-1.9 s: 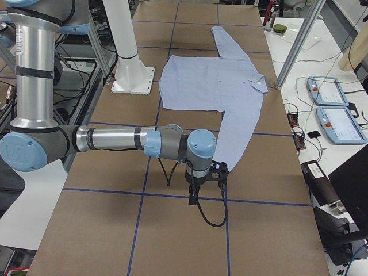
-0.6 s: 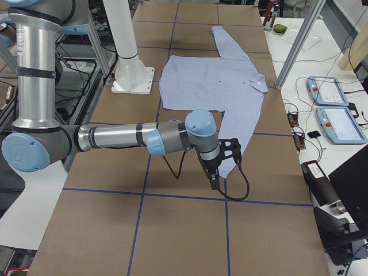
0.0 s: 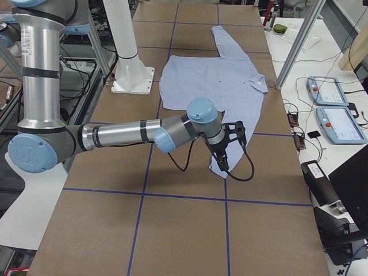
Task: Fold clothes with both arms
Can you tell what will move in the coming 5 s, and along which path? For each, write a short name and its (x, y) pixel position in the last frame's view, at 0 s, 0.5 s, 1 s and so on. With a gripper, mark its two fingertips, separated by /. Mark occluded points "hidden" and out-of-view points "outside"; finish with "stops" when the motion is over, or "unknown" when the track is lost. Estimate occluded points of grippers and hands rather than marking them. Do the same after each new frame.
robot's right gripper: (224, 148)/(227, 167) (227, 141)/(226, 158) (228, 151)/(227, 167) (222, 154)/(220, 169) (216, 158)/(215, 171) (214, 161)/(213, 172) (214, 162)/(213, 171) (214, 165)/(213, 167) (217, 155)/(217, 155) (232, 124)/(232, 124) (243, 90)/(243, 91)

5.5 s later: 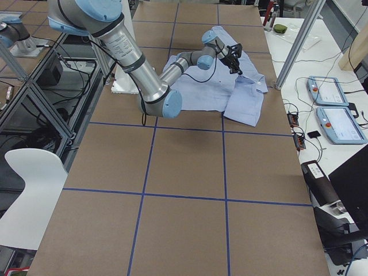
robot's left gripper: outside outside outside outside outside outside outside/(218, 2) (221, 9)/(218, 13) (217, 18)/(215, 21) (214, 24)/(212, 27) (213, 27)/(212, 30)
robot's right gripper: (241, 74)/(241, 74) (234, 64)/(234, 64) (233, 57)/(233, 57) (228, 54)/(228, 54) (226, 45)/(225, 50) (234, 50)/(232, 58) (240, 68)/(240, 77) (237, 89)/(239, 101) (230, 100)/(232, 114) stops

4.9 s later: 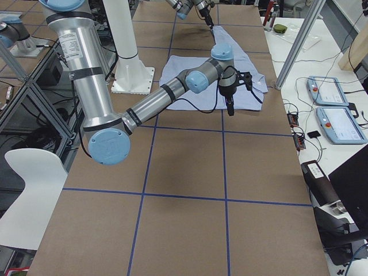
robot's left gripper: (213, 27)/(212, 29) (213, 27)/(212, 30) (213, 28)/(212, 30) (213, 29)/(213, 29) (214, 28)/(214, 28) (219, 23)/(219, 23) (228, 24)/(228, 24) (229, 41)/(229, 41) (228, 54)/(228, 54) (224, 65)/(224, 65) (222, 73)/(222, 73)

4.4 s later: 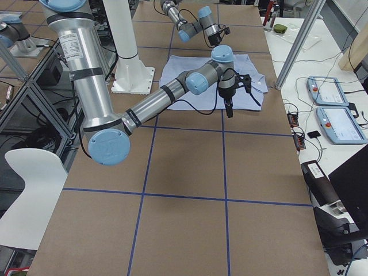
robot's left gripper: (224, 64)/(224, 64) (223, 72)/(223, 72) (220, 77)/(220, 78) (216, 81)/(216, 82) (215, 75)/(212, 79) (211, 53)/(205, 58) (203, 42)/(198, 46) (196, 32)/(193, 37) (186, 39)/(185, 44) (180, 47)/(180, 51) (178, 53)/(178, 56)
robot's right gripper: (229, 103)/(230, 117) (229, 103)/(230, 117) (229, 104)/(230, 117) (229, 105)/(230, 118) (227, 101)/(228, 114) (218, 86)/(216, 100) (195, 80)/(192, 93) (179, 81)/(175, 93) stops

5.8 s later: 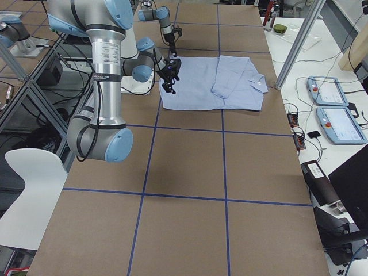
robot's right gripper: (178, 81)/(175, 93) (178, 81)/(175, 93) (178, 81)/(175, 93) (178, 82)/(175, 94) (178, 84)/(174, 97) (174, 91)/(169, 103) (168, 100)/(165, 109) (166, 102)/(163, 109) (166, 104)/(164, 109) (166, 105)/(164, 108) (165, 106)/(165, 108)

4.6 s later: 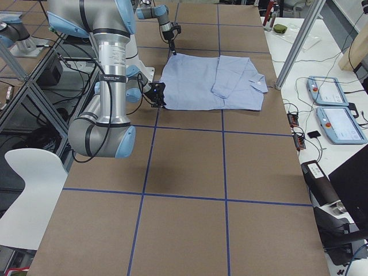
light blue long-sleeved shirt: (212, 83) (212, 83) (212, 83) (212, 81) (211, 78) (201, 76) (202, 78) (207, 83) (209, 84) (212, 84) (213, 84)
robot's left gripper: (175, 55)/(175, 55) (175, 55)/(175, 55) (175, 55)/(175, 55) (175, 55)/(175, 55) (171, 48)/(171, 48) (162, 30)/(162, 30) (176, 34)/(176, 34) (192, 34)/(192, 34) (209, 48)/(209, 48) (219, 43)/(219, 43) (223, 46)/(223, 46)
robot's right gripper: (165, 105)/(164, 108) (165, 107)/(165, 108) (165, 107)/(164, 109) (166, 107)/(166, 107) (165, 88)/(165, 88) (155, 72)/(154, 72) (167, 74)/(167, 74) (186, 76)/(185, 76) (204, 82)/(204, 82) (215, 80)/(215, 80) (225, 89)/(225, 89)

